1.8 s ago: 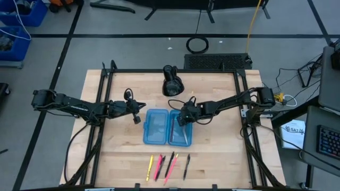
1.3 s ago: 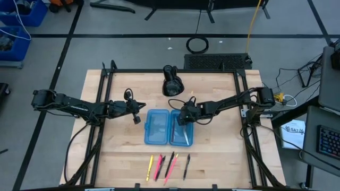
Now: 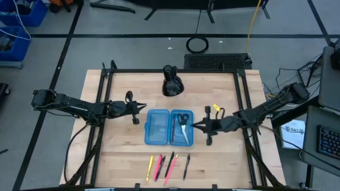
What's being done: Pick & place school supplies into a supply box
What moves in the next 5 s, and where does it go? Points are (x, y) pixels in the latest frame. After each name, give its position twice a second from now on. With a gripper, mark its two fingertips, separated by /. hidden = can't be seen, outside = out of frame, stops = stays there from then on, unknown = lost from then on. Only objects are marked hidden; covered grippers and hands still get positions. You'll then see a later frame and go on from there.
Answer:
robot's left gripper: (147, 104)/(147, 105) (149, 110)/(149, 111) (150, 117)/(150, 118) (148, 129)/(148, 131) (150, 146)/(150, 147) (157, 159)/(157, 160) (154, 161)/(157, 163) (146, 155)/(153, 160) (147, 158)/(154, 164) (147, 159)/(152, 163) (151, 160)/(152, 161)
robot's right gripper: (191, 124)/(191, 124) (205, 115)/(205, 115) (206, 120)/(206, 120) stops

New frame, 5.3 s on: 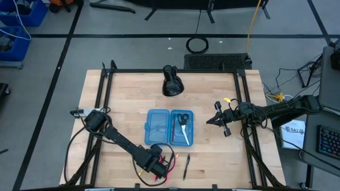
yellow pen: (148, 164) (147, 162) (147, 160) (180, 136) (180, 133) (180, 130) stops
robot's left gripper: (151, 159)/(153, 160) (151, 155)/(152, 157) (151, 149)/(153, 151) (171, 134)/(173, 136) (186, 124)/(187, 125) (179, 120)/(180, 121) (177, 119)/(177, 119) (171, 126)/(173, 128) (159, 147)/(161, 149) (160, 157)/(163, 162) (160, 155)/(164, 160)

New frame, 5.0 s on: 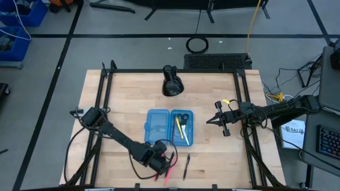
pink pen: (158, 167) (158, 167) (154, 163) (152, 162) (152, 161) hidden hidden hidden (179, 125) stops
robot's left gripper: (160, 155)/(164, 160) (157, 156)/(161, 161) (155, 158)/(159, 162) (152, 157)/(155, 163) (156, 157)/(157, 160) (160, 157)/(161, 158) (169, 151)/(170, 153) (177, 127)/(178, 128) (181, 118)/(182, 118) (176, 120)/(178, 120) (176, 120)/(178, 120)

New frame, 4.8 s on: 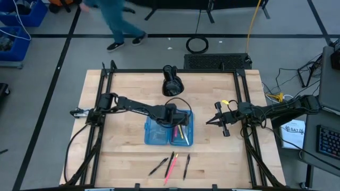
robot's left gripper: (177, 119)/(178, 119) (177, 122)/(178, 122) (176, 122)/(179, 122) (178, 120)/(182, 120) (173, 121)/(174, 122) (156, 144)/(157, 144) (162, 156)/(162, 156) (163, 162)/(163, 162) (164, 166)/(164, 167) (168, 162)/(171, 167) (160, 159)/(163, 164)

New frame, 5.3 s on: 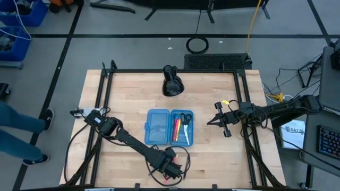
black pen: (158, 167) (158, 166) (158, 164) (160, 159) (166, 148) (171, 140) (175, 131) (176, 127) (176, 128) hidden (175, 128)
robot's left gripper: (162, 159)/(165, 164) (163, 162)/(164, 163) (163, 159)/(163, 160) (162, 157)/(162, 159) (169, 140)/(170, 141) (181, 119)/(182, 119) (180, 120)/(181, 121) (176, 122)/(177, 123) (174, 121)/(178, 123) (177, 122)/(181, 125) (172, 150)/(174, 156)

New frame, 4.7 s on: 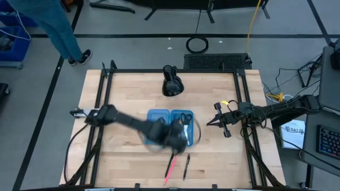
black pen: (186, 167) (186, 167) (186, 167) (186, 167) (186, 167) (186, 167) (186, 167) (186, 167) (184, 169) (183, 170) (185, 173)
robot's left gripper: (174, 132)/(177, 137) (169, 157)/(170, 162) (147, 139)/(148, 144) (140, 136)/(140, 136) (140, 126)/(140, 127) (141, 118)/(142, 119) (140, 113)/(140, 113) stops
robot's right gripper: (207, 124)/(207, 124) (207, 124)/(207, 124) (206, 119)/(206, 119) (207, 133)/(207, 133) (187, 167)/(187, 167) (191, 165)/(191, 165) (187, 160)/(191, 160) (181, 163)/(187, 163) (181, 160)/(187, 159) (174, 159)/(178, 157) (175, 168)/(179, 166)

